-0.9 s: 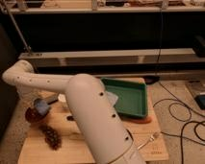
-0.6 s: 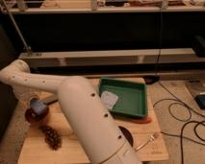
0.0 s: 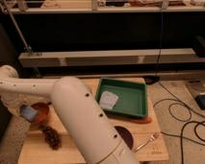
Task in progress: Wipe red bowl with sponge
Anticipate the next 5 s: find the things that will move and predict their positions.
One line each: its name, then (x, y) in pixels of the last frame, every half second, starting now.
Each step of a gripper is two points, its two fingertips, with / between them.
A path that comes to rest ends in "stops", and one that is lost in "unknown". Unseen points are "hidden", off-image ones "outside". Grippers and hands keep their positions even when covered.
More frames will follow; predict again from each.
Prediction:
blue sponge: (29, 113) (35, 116) (42, 112) (38, 107) (34, 108) (34, 113) (39, 114) (43, 112) (47, 110) (45, 108) (42, 106)
red bowl: (37, 114) (37, 114) (37, 114) (37, 114) (37, 114) (38, 114) (44, 114) (45, 113) stops
robot's right gripper: (19, 114)/(18, 115) (25, 117)/(24, 118) (33, 112)/(32, 113) (31, 106)/(30, 107) (25, 109)/(24, 110) (23, 114)/(22, 115) (31, 115)/(30, 116) (35, 111)/(34, 112) (38, 110)/(37, 111) (41, 107)/(40, 108) (35, 106)/(34, 107)

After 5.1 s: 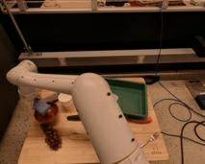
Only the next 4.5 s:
blue sponge: (41, 106) (40, 112) (46, 114) (52, 109) (54, 105) (45, 105) (40, 110) (43, 116) (49, 114) (51, 110)
robot's right gripper: (32, 106)/(31, 107) (30, 113)/(30, 114) (37, 114)/(36, 115) (43, 110)/(42, 111) (46, 105)/(45, 106) (37, 105)/(36, 106) (31, 111)/(30, 112) (33, 116)/(33, 117) (40, 114)/(39, 115) (44, 110)/(43, 111)

